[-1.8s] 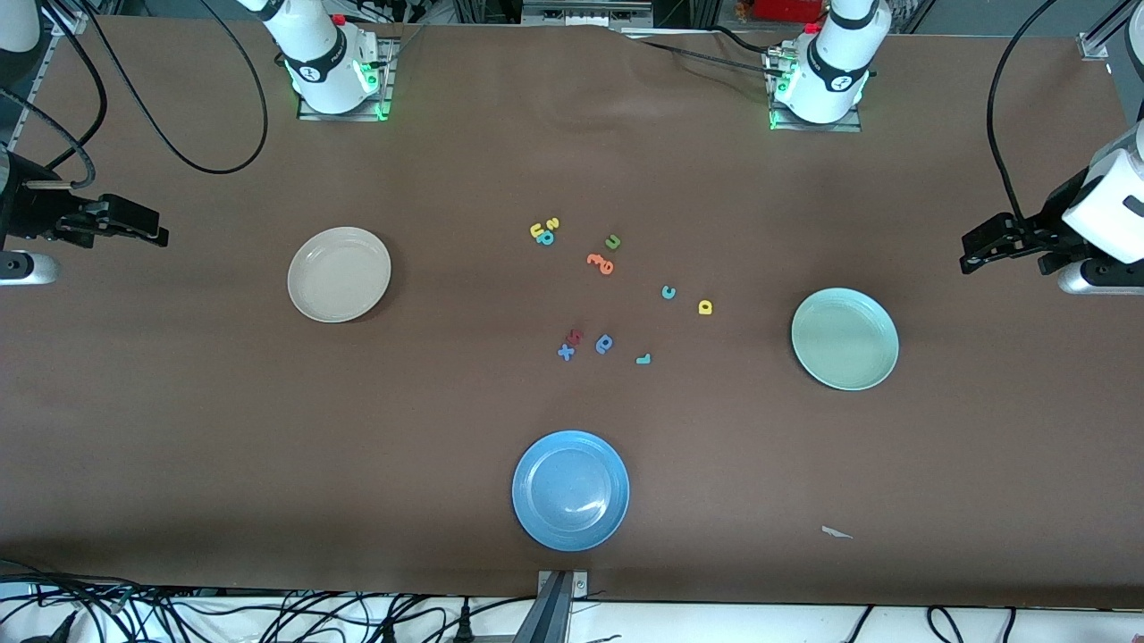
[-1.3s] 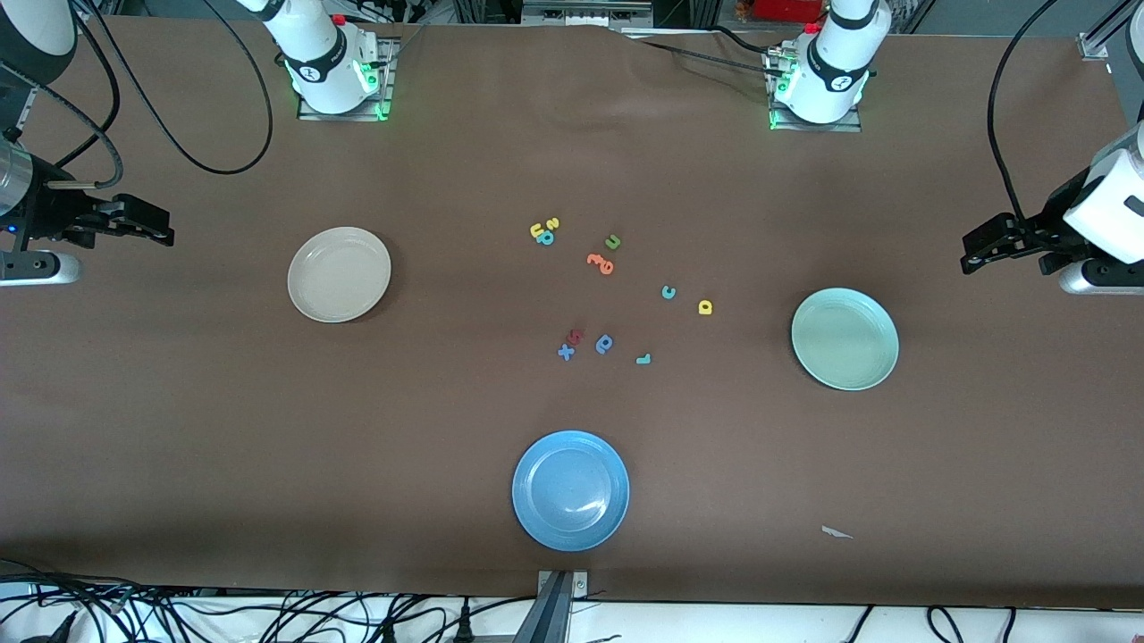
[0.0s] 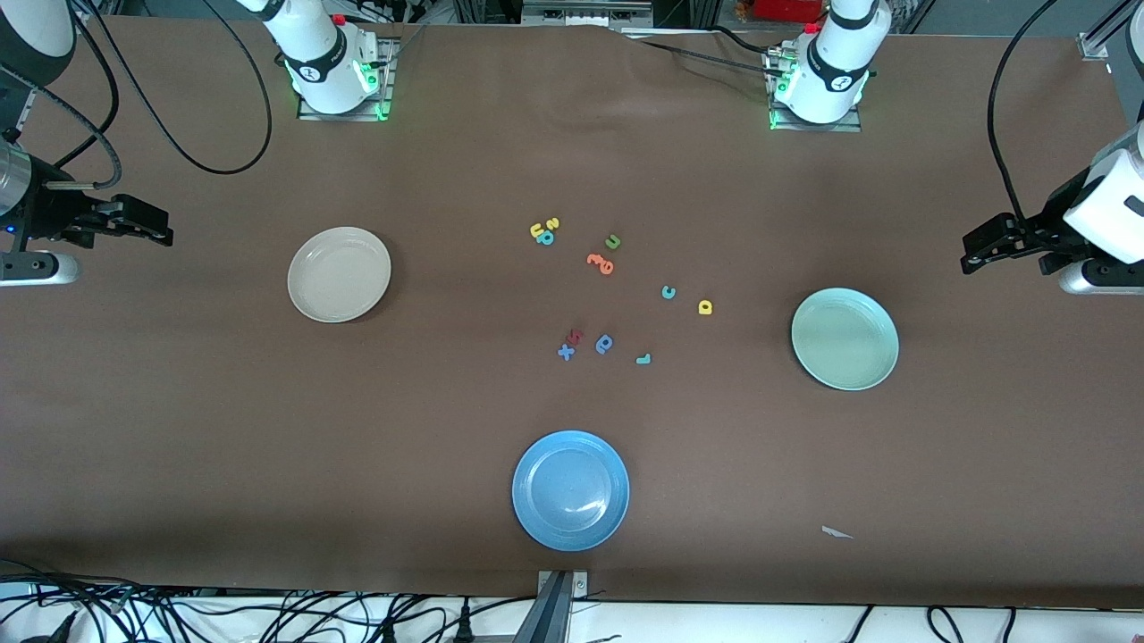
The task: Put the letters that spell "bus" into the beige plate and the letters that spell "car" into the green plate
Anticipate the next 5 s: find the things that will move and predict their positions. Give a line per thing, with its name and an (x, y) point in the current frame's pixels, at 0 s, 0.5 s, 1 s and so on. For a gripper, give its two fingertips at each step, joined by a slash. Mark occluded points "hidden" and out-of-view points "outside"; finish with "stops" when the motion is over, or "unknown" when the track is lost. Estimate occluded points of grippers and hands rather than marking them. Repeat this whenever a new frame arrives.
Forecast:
robot's left gripper: (965, 266)/(1038, 267) (966, 267)/(1038, 267) (966, 267)/(1038, 267) (966, 267)/(1038, 267) (965, 267)/(1038, 267) (965, 267)/(1038, 267) (965, 267)/(1038, 267) (965, 267)/(1038, 268) (962, 268)/(1035, 269) (911, 282)/(978, 285) (788, 312)/(846, 312)
robot's right gripper: (97, 241)/(169, 239) (96, 241)/(169, 239) (96, 241)/(169, 239) (96, 241)/(169, 239) (96, 241)/(169, 239) (97, 241)/(169, 239) (96, 240)/(168, 239) (96, 240)/(169, 239) (94, 242)/(167, 240) (91, 240)/(164, 239) (147, 253)/(217, 246)

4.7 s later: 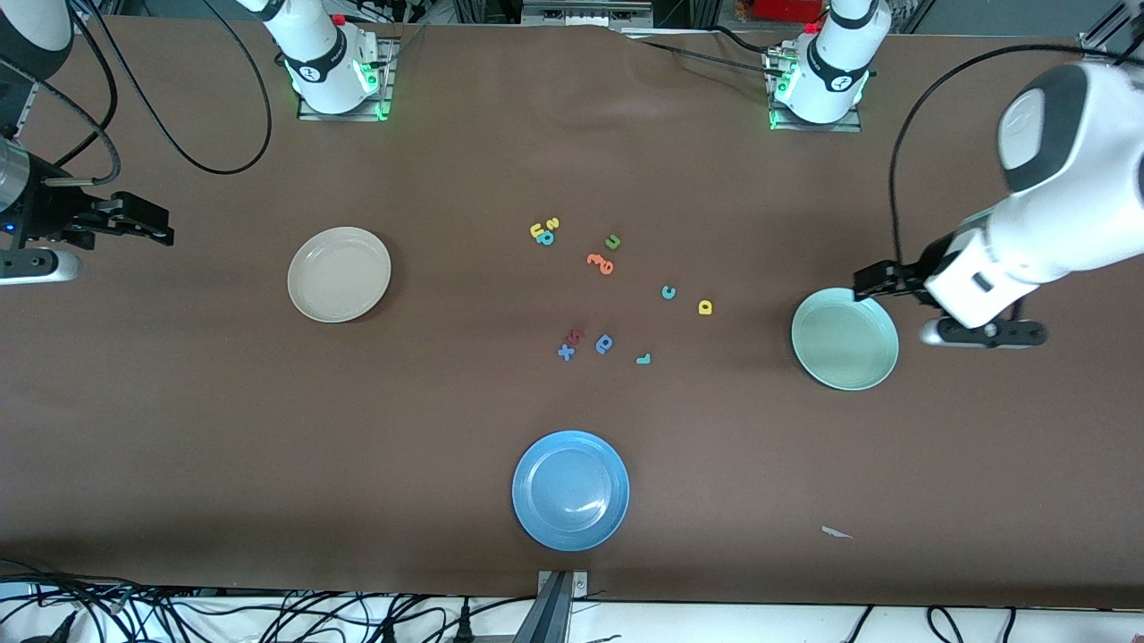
robot's left gripper: (859, 293)/(919, 296) (745, 316)/(800, 315) (713, 317)/(762, 315) (689, 318)/(735, 316) (688, 315)/(730, 314) (693, 310)/(721, 310) (698, 310)/(713, 310) (702, 311)/(716, 311) (777, 318)/(792, 320) (840, 321)/(855, 324) (819, 320)/(858, 327)
robot's right gripper: (98, 242)/(170, 239) (211, 271)/(278, 265) (388, 291)/(444, 290) (459, 270)/(509, 272) (492, 265)/(536, 271) (513, 249)/(556, 256) (523, 238)/(566, 244) (525, 238)/(567, 243) (532, 237)/(567, 241) (536, 240)/(564, 243) (536, 246)/(556, 248)

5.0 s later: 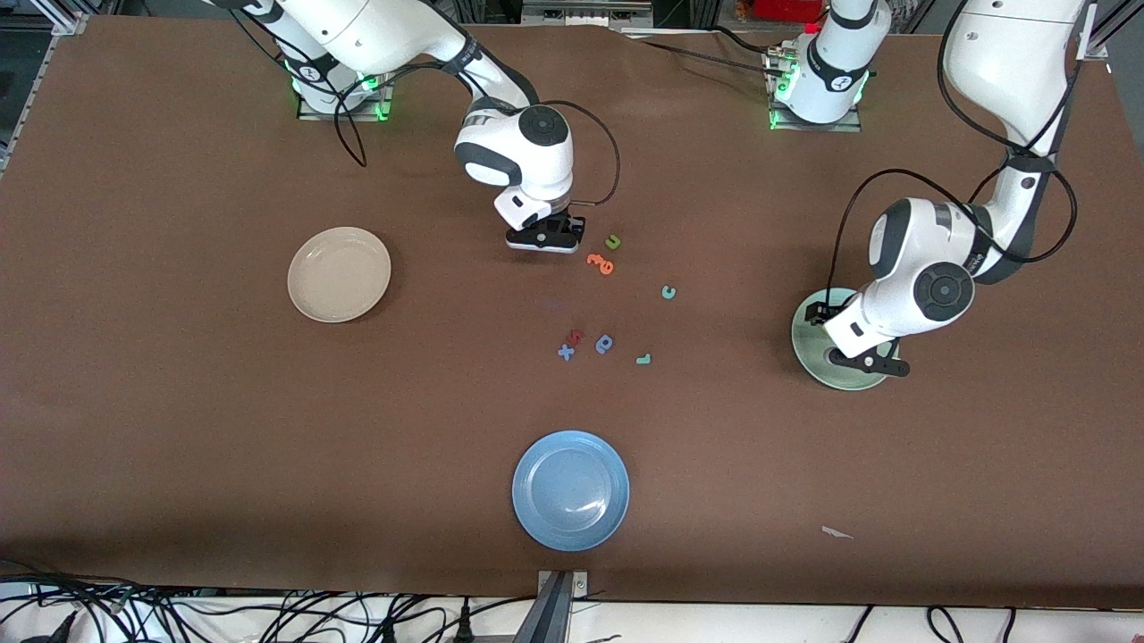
robot's left gripper: (812, 321)/(854, 328) (734, 314)/(780, 314) (661, 287)/(705, 280) (652, 284)/(692, 278) (654, 289)/(687, 284) (653, 288)/(679, 284) (655, 289)/(676, 287) (657, 291)/(674, 289) (659, 291)/(672, 289) (688, 303)/(702, 301) (782, 323)/(797, 325)
robot's right gripper: (536, 246)/(556, 248) (534, 253)/(551, 254) (482, 270)/(501, 271) (402, 292)/(421, 292) (323, 305)/(342, 303) (332, 287)/(369, 283) (397, 262)/(436, 260) (478, 223)/(517, 222) (506, 224)/(542, 225) (521, 235)/(556, 238) (525, 235)/(560, 238)

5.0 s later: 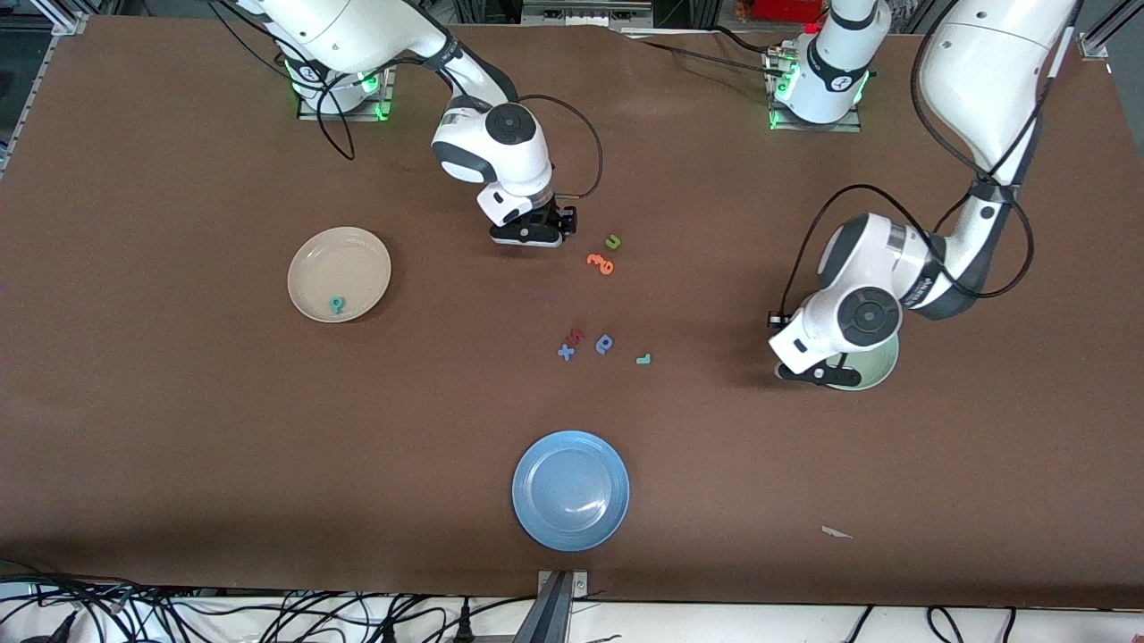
yellow letter u: hidden hidden hidden hidden (509, 250) hidden hidden (347, 309) stops
robot's left gripper: (791, 324)/(806, 325) (835, 325)/(860, 332) (766, 333)/(815, 335) (663, 341)/(708, 331) (631, 340)/(676, 330) (624, 350)/(666, 341) (629, 355)/(663, 347) (633, 354)/(658, 349) (636, 356)/(654, 352) stops
robot's right gripper: (524, 236)/(559, 239) (527, 238)/(556, 240) (537, 240)/(552, 241) (528, 246)/(542, 247) (463, 255)/(479, 256) (383, 271)/(399, 269) (333, 282)/(352, 279) (339, 271)/(386, 264) (431, 233)/(476, 232) (501, 190)/(543, 190) (514, 212)/(555, 214)

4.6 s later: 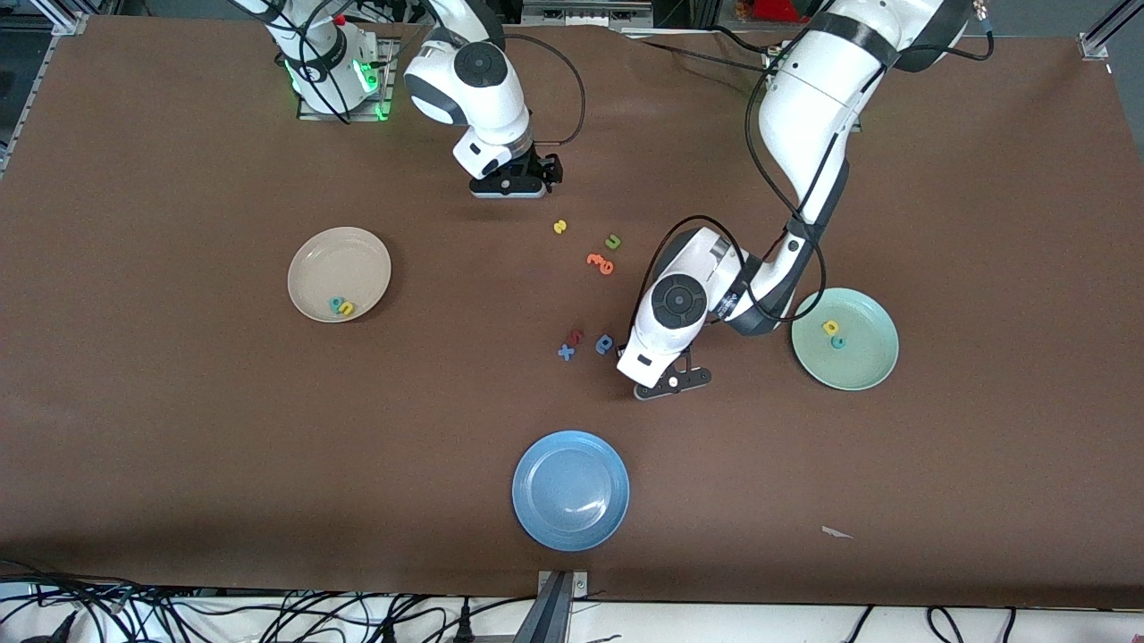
yellow letter s: (560, 225) (560, 225) (560, 225) (560, 225) (560, 225) (560, 225) (542, 238) (480, 259) hidden (347, 289) (352, 291)
robot's left gripper: (640, 358)/(653, 354) (643, 358)/(650, 356) (643, 358)/(650, 356) (644, 359)/(652, 357) (724, 353)/(732, 353) (831, 346)/(840, 347) (839, 337)/(859, 340) (843, 335)/(895, 341) (863, 327)/(917, 331) (899, 303)/(957, 305) (956, 247)/(1023, 251)
robot's right gripper: (504, 192)/(546, 192) (519, 216)/(559, 218) (536, 214)/(576, 216) (534, 220)/(571, 222) (534, 227)/(569, 229) (547, 231)/(564, 232) (544, 237)/(558, 238) (483, 259)/(497, 259) (384, 277)/(399, 276) (334, 282)/(349, 281) (316, 279)/(361, 276)

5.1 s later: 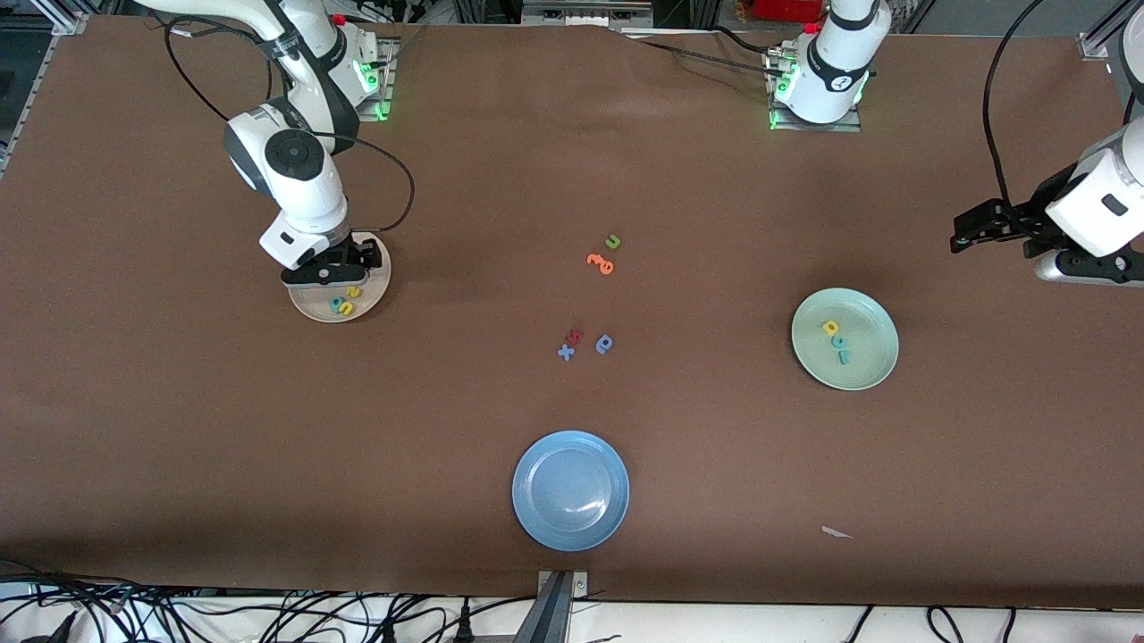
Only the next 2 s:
robot's right gripper: (313, 277)/(362, 275) (286, 260)/(343, 259) (205, 250)/(270, 246) (126, 239)/(196, 238) (90, 235)/(164, 235)

